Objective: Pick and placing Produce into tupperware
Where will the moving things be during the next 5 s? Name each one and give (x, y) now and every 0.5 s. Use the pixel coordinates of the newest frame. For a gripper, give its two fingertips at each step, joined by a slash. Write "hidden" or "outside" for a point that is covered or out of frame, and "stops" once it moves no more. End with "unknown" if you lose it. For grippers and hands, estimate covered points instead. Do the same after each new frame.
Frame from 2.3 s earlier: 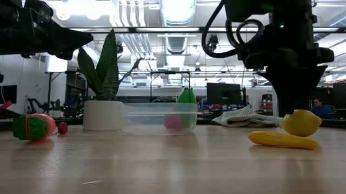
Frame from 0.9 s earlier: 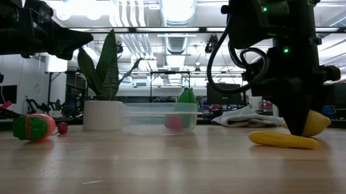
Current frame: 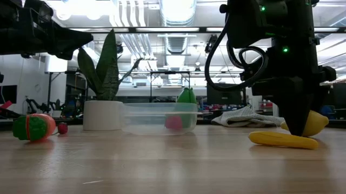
yellow lemon: (305, 123) (279, 109) (227, 74) (201, 82) (176, 90) (155, 101) (140, 117) (137, 118) (134, 119) stops
pink radish: (174, 122) (174, 122) (174, 122) (174, 122) (174, 122) (171, 122) (166, 121) stops
robot's right gripper: (300, 135)/(309, 129) (272, 119)/(281, 116) (217, 81)/(227, 83) (173, 66)/(182, 71) (154, 76)/(163, 80) (148, 97)/(158, 99) (145, 95)/(156, 98) (144, 76)/(155, 82) (169, 18)/(175, 32) (215, 8)/(220, 27) (251, 75)/(254, 82)

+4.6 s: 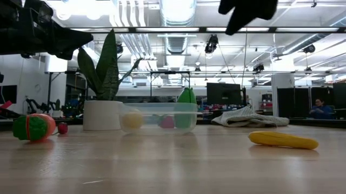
long yellow squash: (283, 140) (283, 140) (283, 140) (283, 140) (283, 141) (275, 139) (227, 113) (183, 88) (170, 85) (165, 87) (159, 89)
robot's right gripper: (224, 14)/(229, 33) (260, 96)/(261, 98) (284, 139)/(281, 131) (287, 146)/(284, 137) (284, 145)/(283, 142) (276, 141)/(276, 141) (230, 115)/(230, 115) (185, 88)/(185, 88) (164, 87)/(165, 87) (161, 91)/(162, 91) (162, 91)/(162, 91)

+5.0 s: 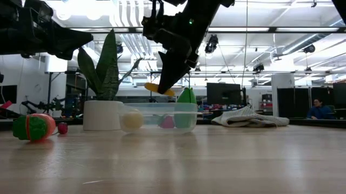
long yellow squash: (159, 89) (159, 89) (160, 126) (158, 127) (156, 128) stops
robot's right gripper: (162, 91)/(162, 91) (161, 91)/(162, 91) (159, 91)/(162, 91) (153, 84)/(157, 85) outside/(165, 6) outside outside outside outside outside outside

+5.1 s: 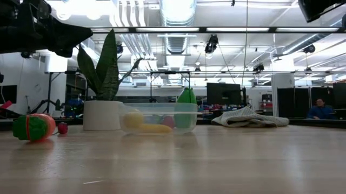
light green pear: hidden hidden hidden hidden hidden hidden hidden (332, 93) (225, 56) (180, 60) (166, 77)
robot's right gripper: outside outside outside outside outside outside outside outside/(338, 112) (216, 60)/(218, 67) (173, 67)/(177, 71) (160, 88)/(164, 91)

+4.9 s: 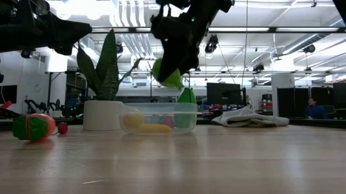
light green pear: (167, 74) (163, 89) (158, 95) (161, 105) (163, 114) stops
robot's right gripper: (161, 80)/(166, 84) (158, 103)/(162, 104) (151, 101)/(156, 104) (141, 75)/(149, 83) (193, 30)/(193, 40) outside outside outside outside outside outside

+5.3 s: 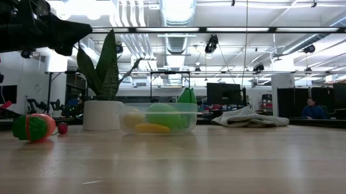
small dark fruit: hidden hidden hidden hidden hidden (172, 74) (162, 76) hidden hidden hidden hidden
robot's left gripper: (90, 32)/(89, 31) (90, 32)/(89, 31) (90, 32)/(89, 31) (90, 32)/(89, 31) (90, 29)/(89, 28) (90, 27)/(89, 26) (91, 29)/(90, 28) (93, 38)/(92, 37) (93, 38)/(92, 36) (93, 33)/(92, 31) (93, 33)/(92, 32)
robot's right gripper: outside outside outside outside (256, 81)/(247, 79) (178, 76)/(175, 74) (159, 78)/(157, 77) (160, 81)/(159, 79) (160, 81)/(159, 79) (169, 7)/(168, 10) outside

